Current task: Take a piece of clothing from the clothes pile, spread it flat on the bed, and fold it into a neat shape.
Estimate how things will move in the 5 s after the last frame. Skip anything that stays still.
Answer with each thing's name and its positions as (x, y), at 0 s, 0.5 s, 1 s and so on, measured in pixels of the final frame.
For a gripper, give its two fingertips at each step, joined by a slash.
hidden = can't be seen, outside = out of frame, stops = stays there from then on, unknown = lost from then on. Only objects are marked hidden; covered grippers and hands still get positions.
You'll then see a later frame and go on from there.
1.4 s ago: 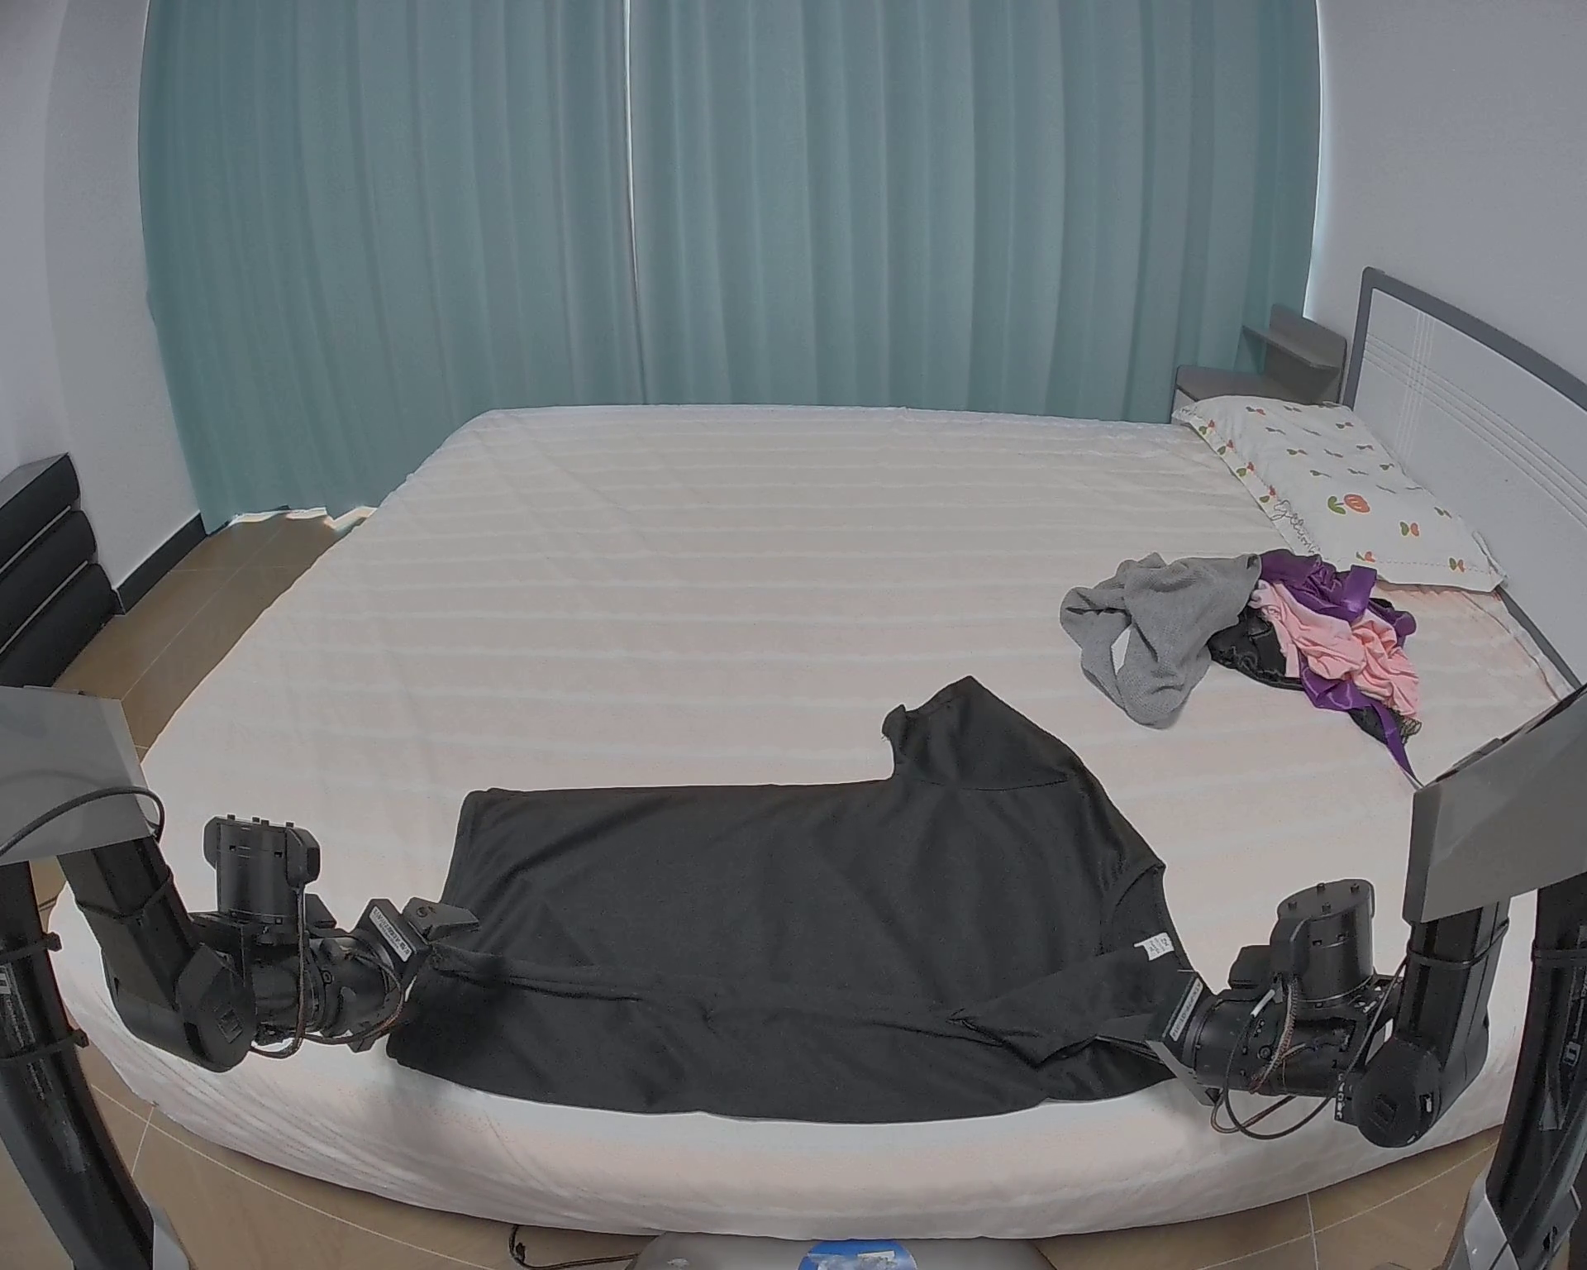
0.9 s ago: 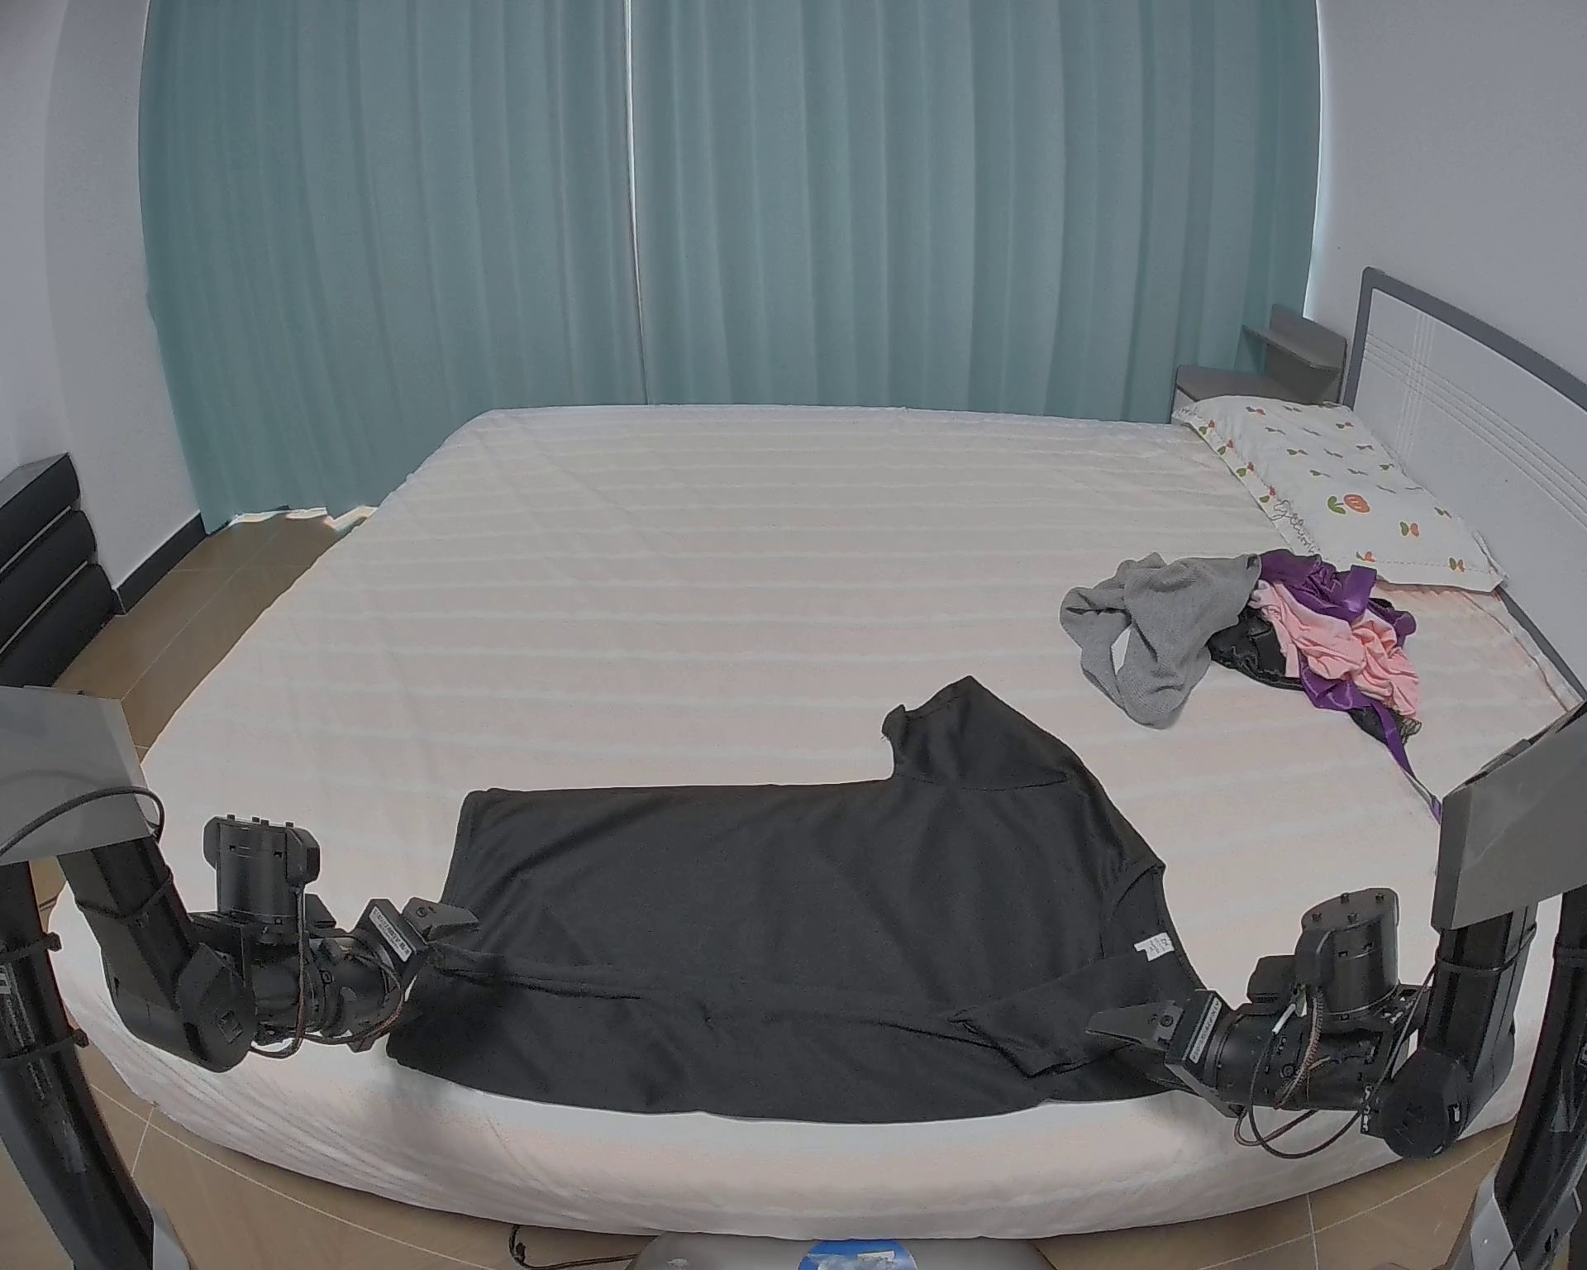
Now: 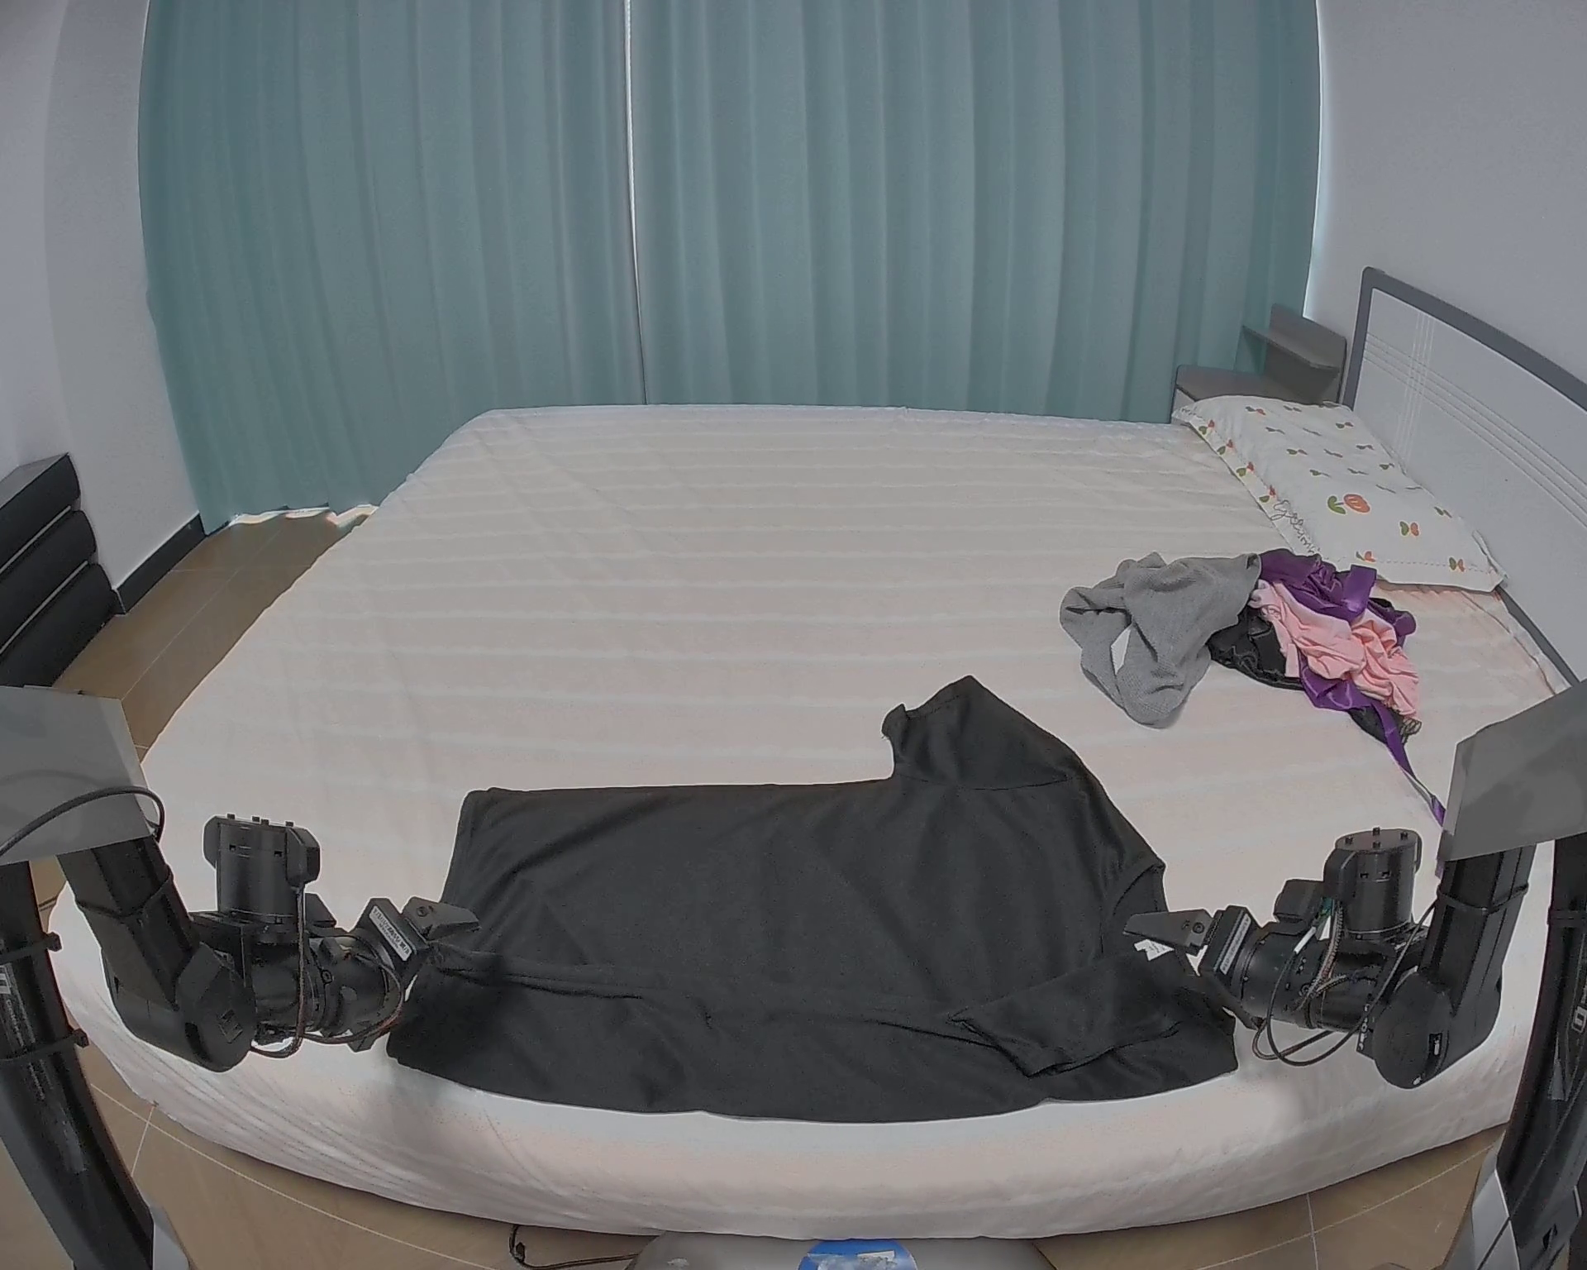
robot's left gripper: (417, 1007)/(472, 926) (417, 1008)/(472, 926) (417, 1008)/(472, 926) (415, 997)/(470, 915) (417, 970)/(480, 899) (449, 944)/(454, 939) (434, 936)/(438, 932) (432, 938)/(436, 933) (427, 942)/(431, 938) (403, 965)/(407, 960) (367, 990)/(371, 985)
robot's right gripper: (1132, 922)/(1184, 976) (1131, 976)/(1158, 1000) (1160, 987)/(1163, 990) (1160, 967)/(1188, 995) (1135, 922)/(1188, 973) (1129, 920)/(1187, 961) (1101, 926)/(1161, 955) (1121, 948)/(1130, 952) (1156, 941)/(1159, 942) (1214, 956)/(1217, 957) (1245, 958)/(1248, 959)

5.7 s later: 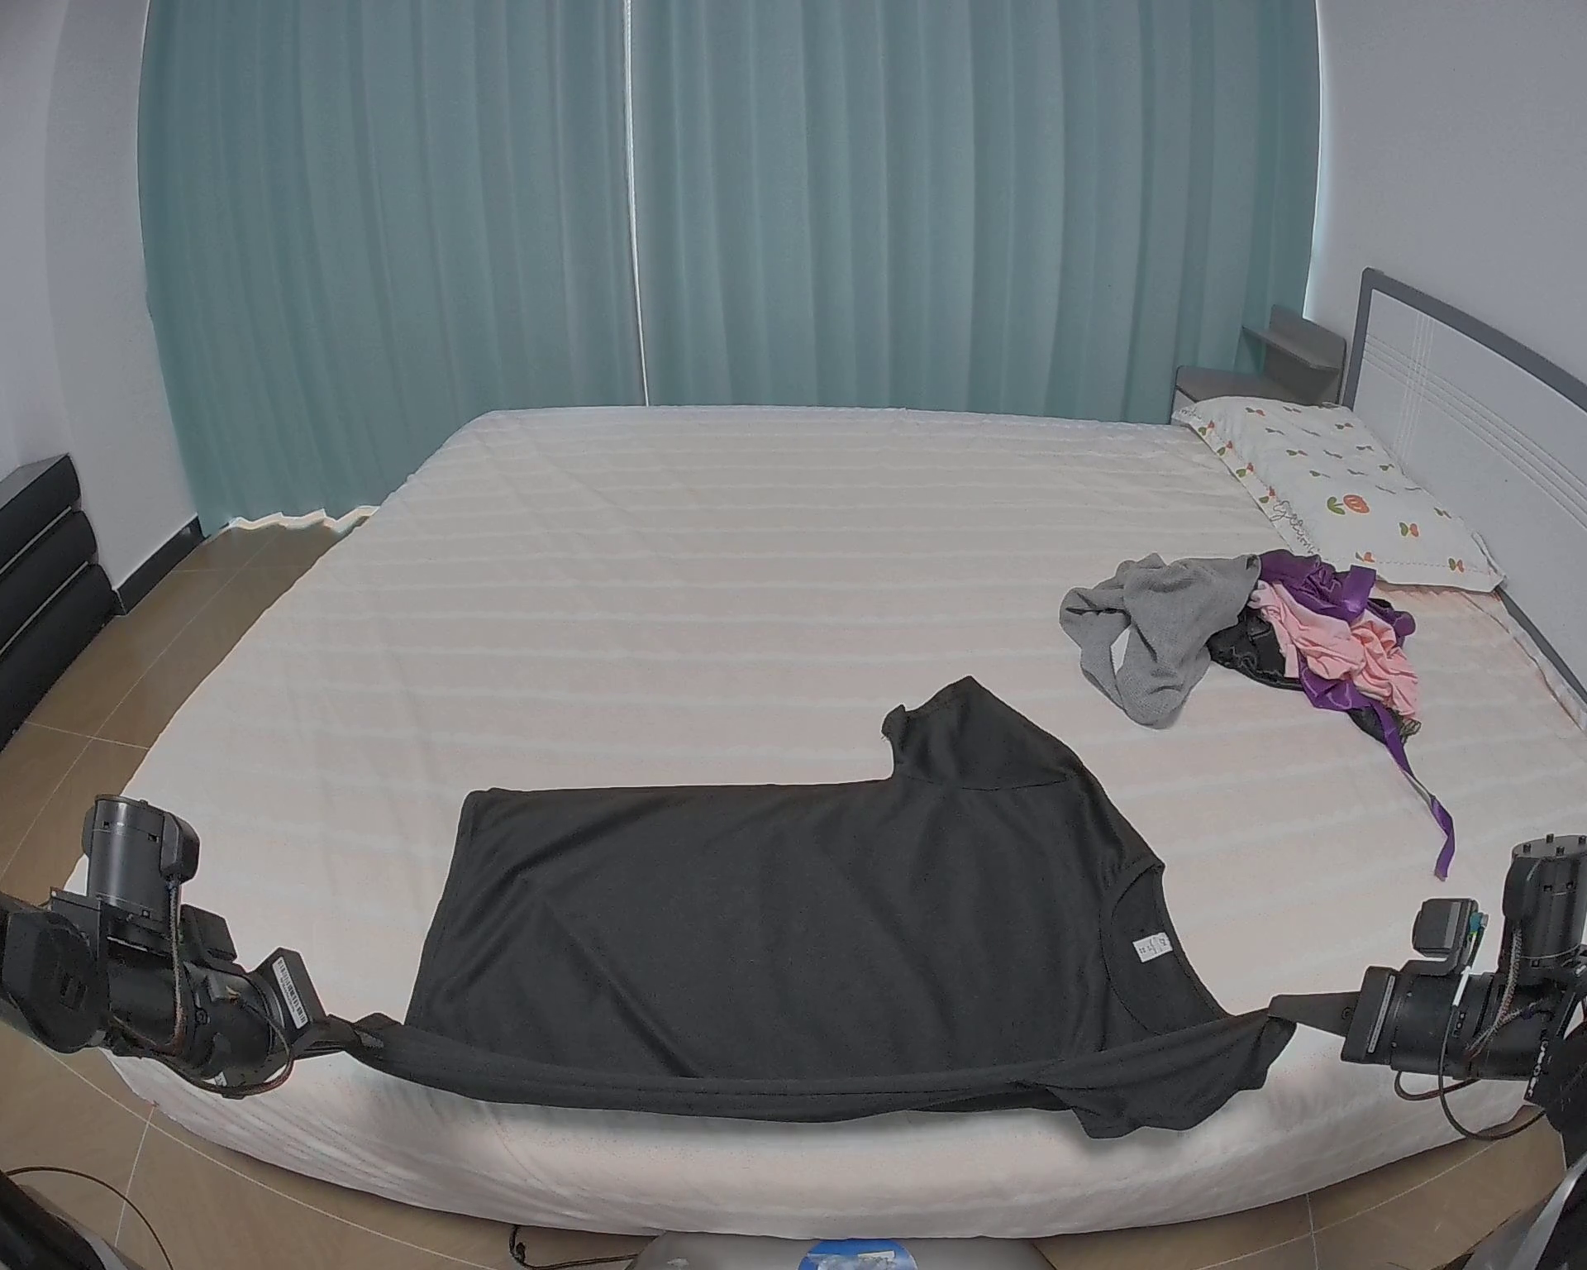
black T-shirt: (833, 943) (833, 943) (833, 939) (833, 938) (833, 938) (833, 938) (833, 936) (833, 926) (831, 888) stops
robot's left gripper: (347, 1045)/(352, 1042) (348, 1035)/(353, 1031) (372, 1004)/(377, 1000) (389, 990)/(393, 986) (414, 979)/(419, 975) (410, 988)/(448, 958) (384, 1007)/(459, 937) (380, 1026)/(450, 951) stops
robot's right gripper: (1277, 999)/(1280, 1000) (1280, 1012)/(1283, 1013) (1251, 971)/(1255, 972) (1213, 947)/(1217, 948) (1184, 933)/(1188, 934) (1152, 938)/(1188, 949) (1128, 965)/(1201, 1002) (1097, 955)/(1154, 1006) (1077, 988)/(1134, 1046) (1060, 938)/(1112, 1002) (1062, 916)/(1113, 981)

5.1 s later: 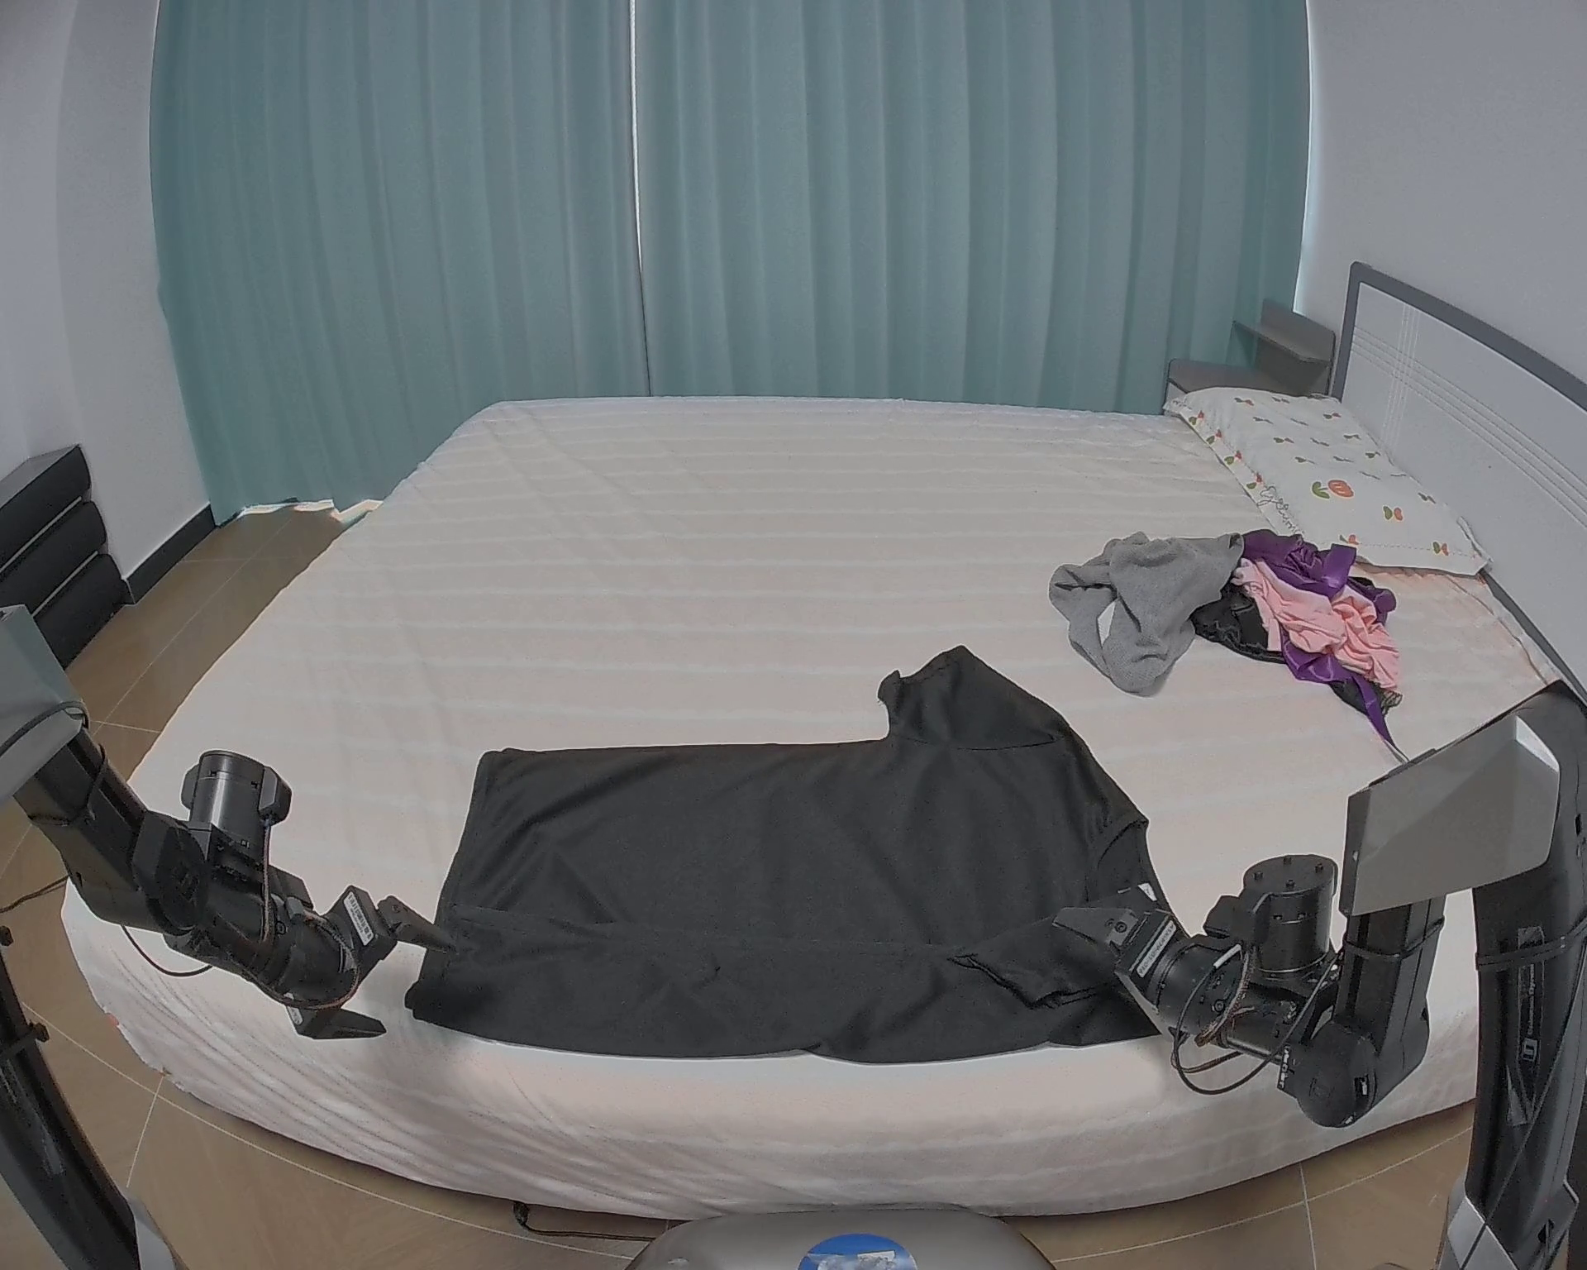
robot's right gripper: (1064, 913)/(1115, 979) (1096, 944)/(1099, 947) (1113, 947)/(1116, 951) (1095, 991)/(1120, 1019) (1136, 923)/(1185, 992) (1124, 915)/(1171, 984) (1120, 939)/(1165, 999) (1150, 977)/(1153, 980) (1173, 974)/(1176, 978) (1154, 953)/(1195, 1004) (1173, 917)/(1219, 984)

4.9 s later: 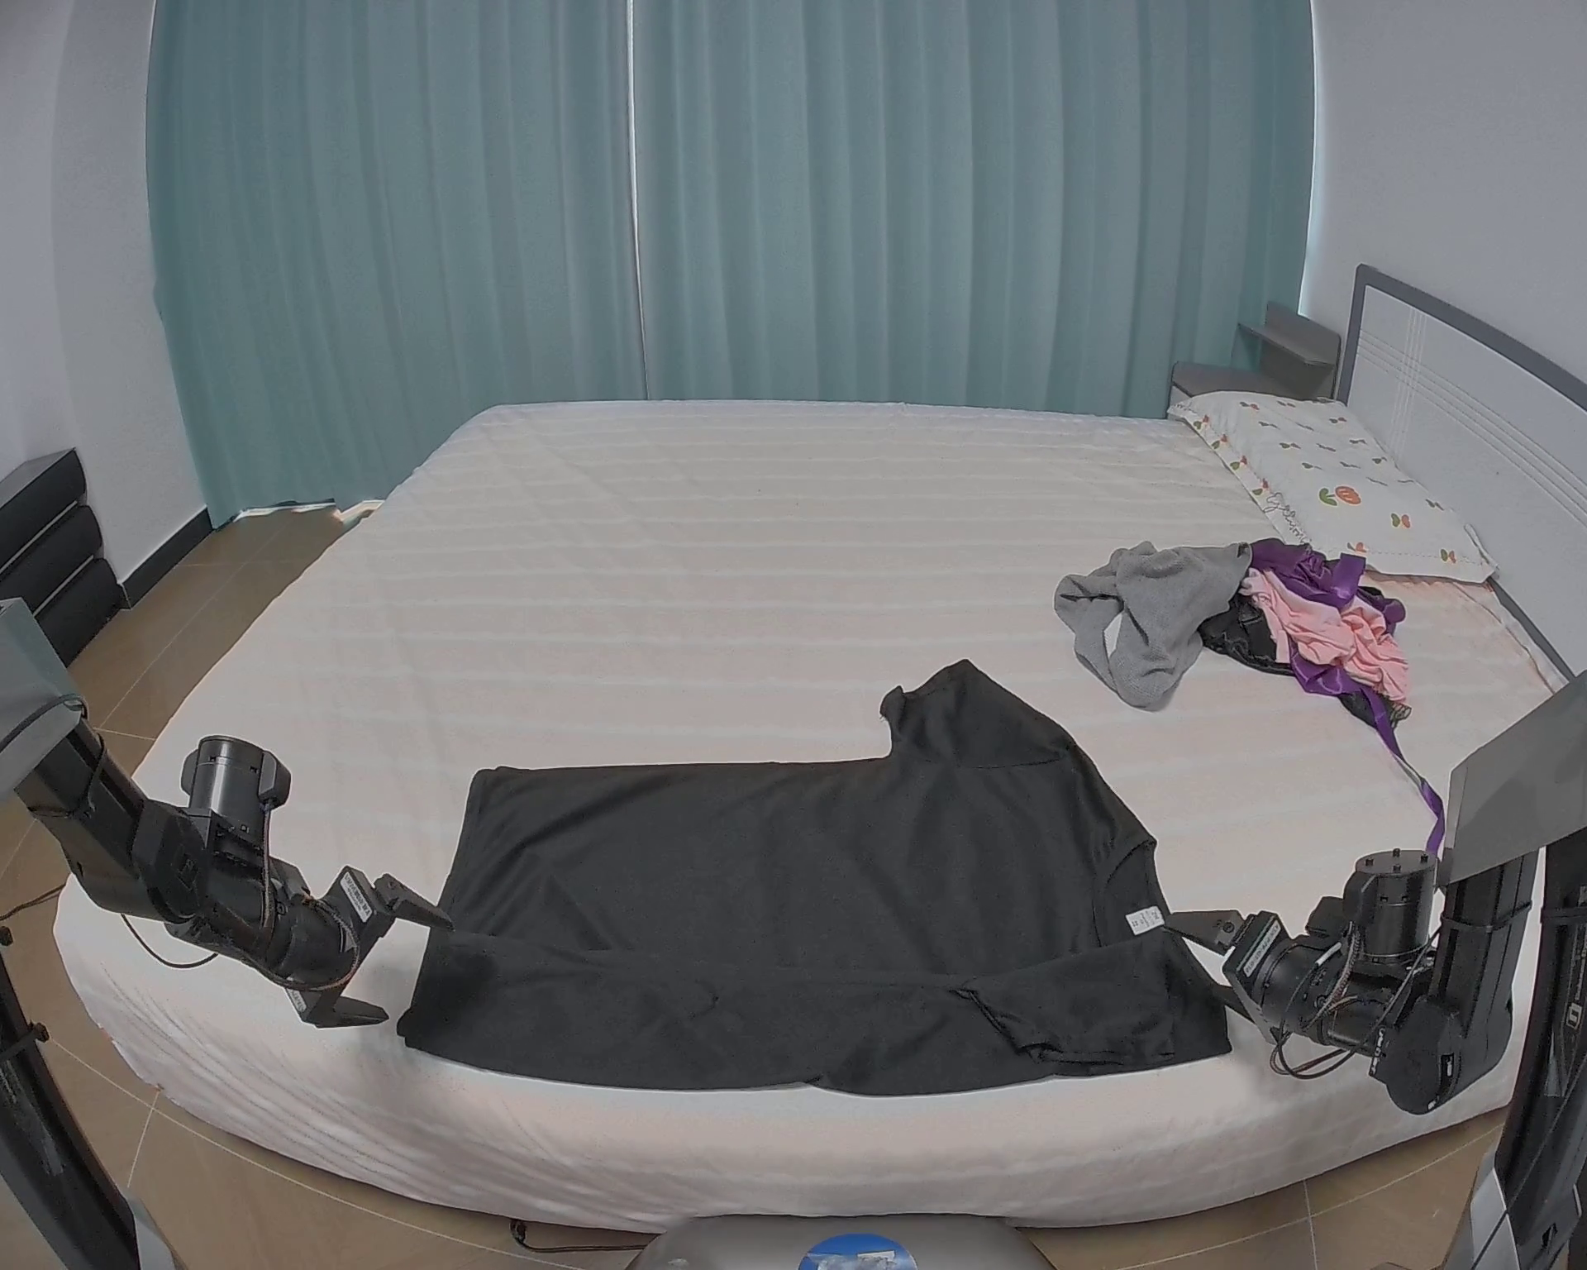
black T-shirt: (831, 910) (833, 938) (833, 938) (857, 942) (863, 966) stops
robot's left gripper: (386, 1015)/(449, 930) (384, 1007)/(446, 920) (383, 1003)/(445, 916) (384, 1001)/(444, 912) (379, 988)/(439, 898) (390, 904)/(449, 814) (445, 840)/(509, 768) (471, 831)/(538, 772) (486, 841)/(549, 787) (480, 810)/(485, 806) (479, 806)/(484, 802)
robot's right gripper: (1172, 919)/(1218, 986) (1181, 896)/(1225, 965) (1179, 899)/(1223, 969) (1180, 898)/(1223, 967) (1178, 897)/(1222, 966) (1176, 898)/(1220, 967) (1170, 905)/(1216, 973) (1154, 909)/(1201, 975) (1138, 904)/(1187, 968) stops

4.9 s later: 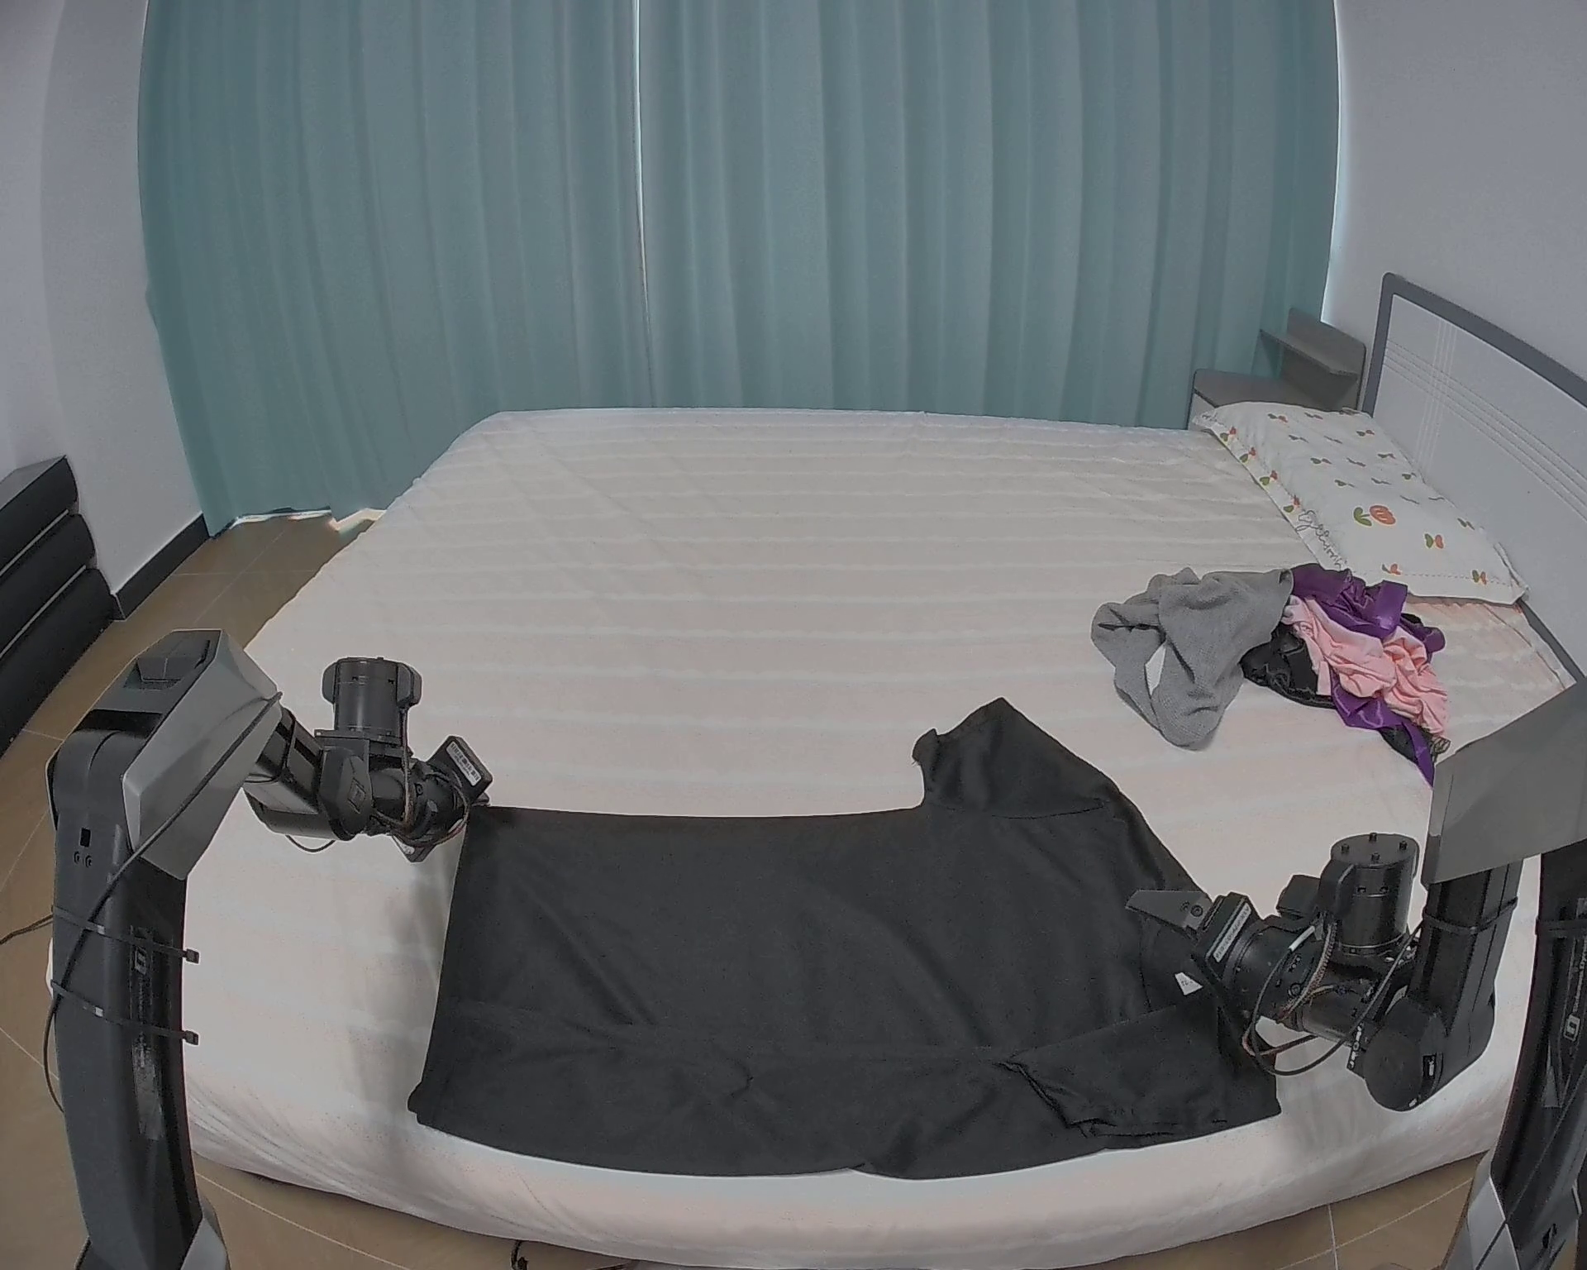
robot's left gripper: (480, 807)/(484, 802) (480, 801)/(484, 796) (481, 805)/(485, 800) (481, 812)/(485, 807) (481, 811)/(485, 806) (476, 791)/(480, 786) (465, 775)/(469, 770) (465, 775)/(469, 770) (466, 775)/(470, 769) (459, 788)/(463, 783) (450, 812)/(454, 807)
robot's right gripper: (1136, 898)/(1185, 962) (1120, 851)/(1176, 907) (1093, 774)/(1159, 821) (1065, 750)/(1132, 794) (1084, 769)/(1112, 787) (1129, 767)/(1133, 769) (1143, 724)/(1146, 727) (1159, 713)/(1162, 716) (1160, 721)/(1163, 724) (1168, 739)/(1171, 743) (1190, 784)/(1192, 787)

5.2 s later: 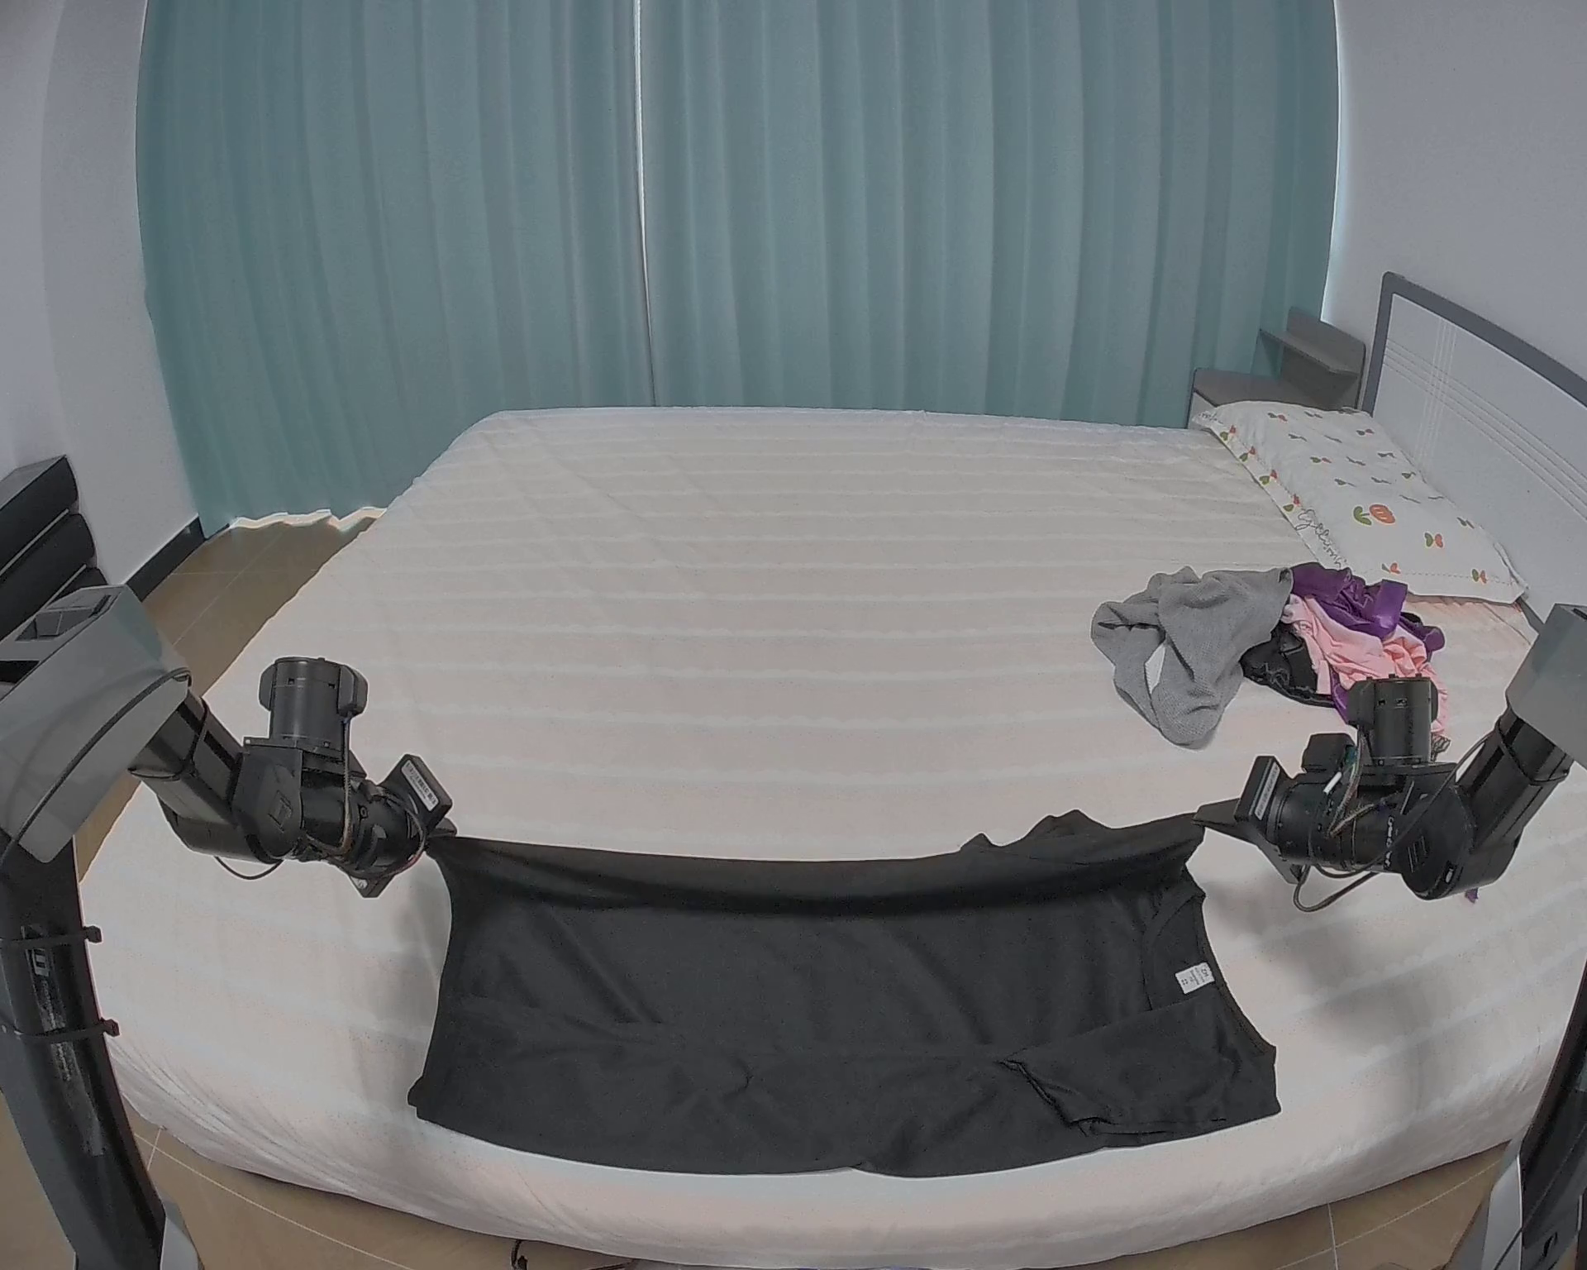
black T-shirt: (846, 1002) (854, 1022) stops
robot's left gripper: (447, 838)/(451, 833) (439, 915)/(444, 911) (438, 956)/(443, 952) (446, 982)/(452, 978) (414, 1006)/(495, 948) (421, 959)/(498, 896) (455, 918)/(459, 915) (438, 901)/(442, 897) (441, 908)/(445, 904) (444, 915)/(448, 911) (410, 966)/(479, 897)
robot's right gripper: (1202, 812)/(1204, 815) (1220, 910)/(1224, 912) (1245, 933)/(1249, 935) (1229, 983)/(1232, 984) (1203, 925)/(1265, 965) (1195, 874)/(1252, 928) (1187, 881)/(1243, 935) (1187, 882)/(1243, 935) (1199, 901)/(1205, 906) (1204, 889)/(1208, 893) (1189, 857)/(1241, 920)

